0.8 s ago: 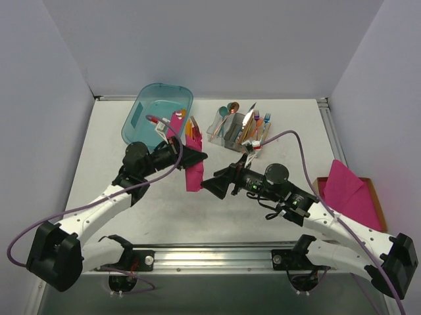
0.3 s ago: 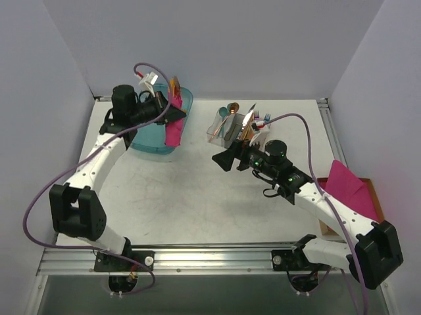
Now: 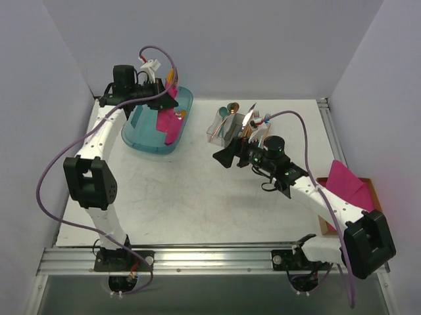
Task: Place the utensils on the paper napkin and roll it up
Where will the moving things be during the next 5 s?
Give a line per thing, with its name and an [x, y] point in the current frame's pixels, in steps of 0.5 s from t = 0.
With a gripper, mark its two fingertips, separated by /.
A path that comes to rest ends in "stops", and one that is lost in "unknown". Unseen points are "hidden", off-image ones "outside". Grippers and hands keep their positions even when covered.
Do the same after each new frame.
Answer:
pink napkin roll with utensils: [167, 104] [161, 118] [157, 121] [160, 123] [163, 125] stops
left gripper: [178, 105]/[176, 101] [171, 119]/[169, 115] [167, 123]/[165, 119] [169, 125]/[167, 121] [170, 126]/[169, 121] [167, 125]/[164, 120] [163, 125]/[160, 119] [166, 125]/[162, 119] [170, 125]/[165, 119] [166, 122]/[161, 116] [163, 114]/[157, 106]

